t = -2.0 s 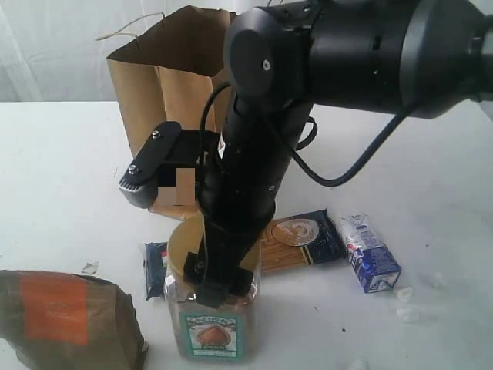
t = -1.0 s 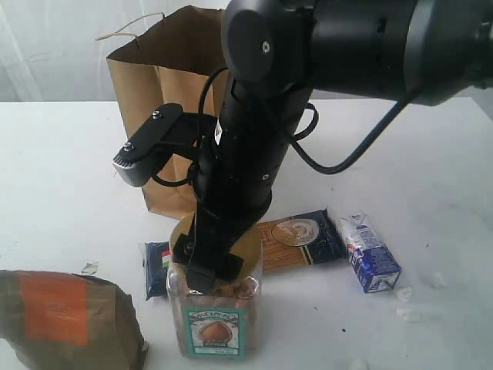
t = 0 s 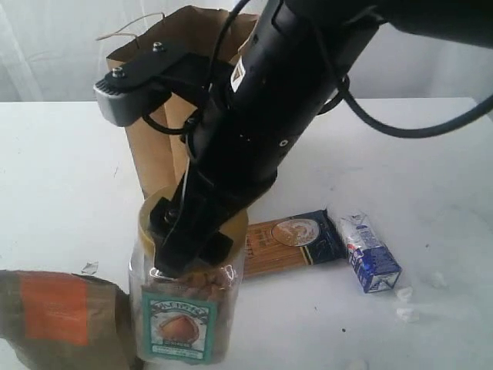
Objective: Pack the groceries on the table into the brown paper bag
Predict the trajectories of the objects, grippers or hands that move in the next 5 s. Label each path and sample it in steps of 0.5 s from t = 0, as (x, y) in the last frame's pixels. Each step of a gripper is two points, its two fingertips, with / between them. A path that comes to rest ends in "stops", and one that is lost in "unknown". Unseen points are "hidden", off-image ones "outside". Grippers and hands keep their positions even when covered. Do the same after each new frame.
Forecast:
clear nut jar with gold lid: (188, 277) (122, 240) (71, 112) (112, 4) (146, 2) (170, 10) (189, 31) (195, 62) (197, 82) (200, 107) (206, 119)
brown pouch with orange label: (68, 324) (60, 324) (59, 319) stops
robot's right gripper: (166, 267)/(213, 192) (58, 190)/(140, 131) outside outside outside outside outside outside (145, 34)/(211, 18) (154, 44)/(218, 28) (167, 57)/(229, 45)

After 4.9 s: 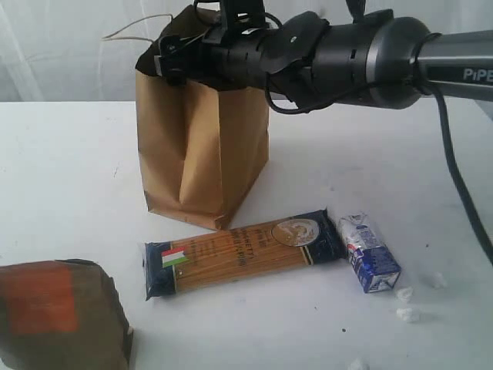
brown pouch with orange label: (59, 319) (59, 319) (59, 319) (59, 319) (59, 319) (59, 319) (59, 319) (59, 319) (58, 323) (57, 333) (57, 336)
robot's left gripper: outside outside outside outside outside outside outside outside outside (1, 173)/(18, 221) (19, 238)/(19, 305)
robot's right gripper: (167, 56)/(229, 45) (166, 58)/(228, 47) (164, 57)/(231, 45) (160, 11)/(235, 2) outside (219, 55)/outside (379, 97)/(379, 97) (411, 251)/(411, 250) (428, 318)/(428, 318) (419, 310)/(419, 310) (397, 284)/(397, 284)

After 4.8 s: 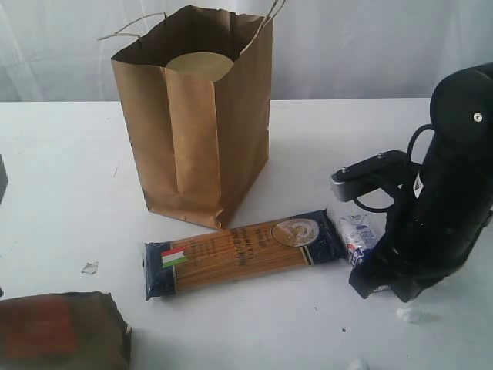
brown pouch with orange label: (57, 339) (58, 331) (59, 326) (65, 312) hidden hidden (131, 8) (175, 5) (196, 6) (193, 9) (195, 14)
robot's left gripper: (10, 245)/(11, 312) (36, 231)/(35, 297) (52, 225)/(53, 276) (55, 241)/(56, 254) (22, 45)/(29, 59) outside outside outside outside outside outside
robot's right gripper: (404, 293)/(404, 293) (392, 278)/(392, 278) (392, 277)/(392, 277) (391, 278)/(391, 278) (391, 278)/(391, 278) (391, 278)/(391, 278) (371, 285)/(371, 285) (346, 290)/(346, 290) (346, 292)/(346, 292) (345, 292)/(345, 292) (352, 316)/(352, 316)

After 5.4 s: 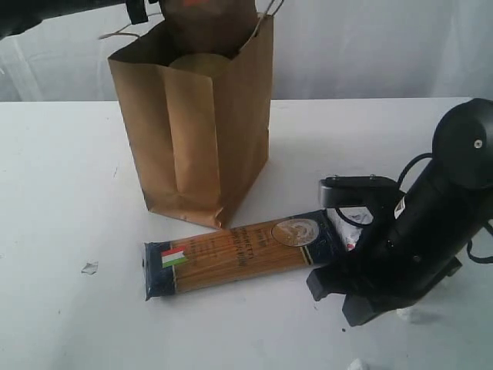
clear nut jar with gold lid: (202, 119) (208, 127) stops
brown pouch with orange label: (210, 22) (208, 62) stops
blue and white milk carton: (360, 244) (360, 244) (360, 244) (360, 244) (361, 244) (363, 246) (365, 249) (368, 252) stops
robot's right gripper: (352, 319)/(352, 319) (347, 316)/(348, 315) (347, 316)/(347, 316) (346, 311)/(346, 311) (344, 307)/(344, 307) (346, 313)/(346, 313) (348, 318)/(348, 318) (345, 292)/(345, 292) (352, 196)/(352, 196) (333, 214)/(334, 211) (276, 267)/(277, 219)

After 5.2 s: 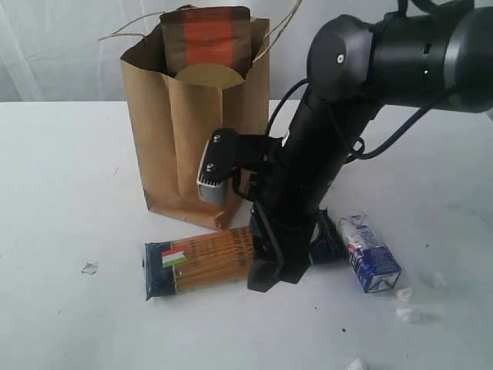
spaghetti packet: (243, 254) (243, 254) (243, 254) (243, 254) (243, 254) (243, 254) (243, 254) (244, 256) (245, 268) stops
robot's right gripper: (257, 285)/(257, 234) (233, 275)/(237, 223) (223, 288)/(228, 237) (282, 272)/(281, 224) (300, 267)/(308, 224) (228, 300)/(230, 249) (162, 280)/(170, 227) (172, 285)/(191, 239) (196, 329)/(207, 277) (142, 280)/(156, 228) (159, 312)/(174, 246)

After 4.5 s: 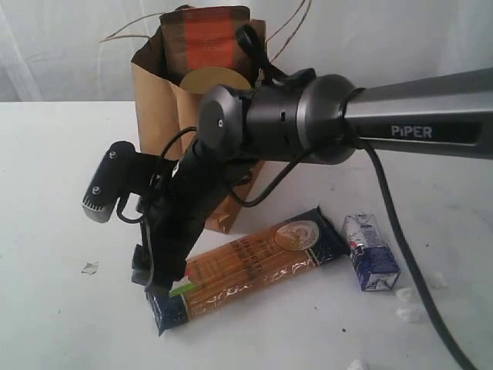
spaghetti packet: (245, 268) (245, 268) (245, 268) (227, 256) (208, 243) (184, 203) (149, 122) (115, 40) (114, 8) (135, 10) (155, 11)
robot's right gripper: (142, 280)/(156, 228) (159, 312)/(174, 246) (213, 314)/(203, 252) (209, 293)/(206, 266) (188, 248)/(188, 232) (135, 200)/(139, 185) (80, 91)/(90, 80) outside outside outside outside

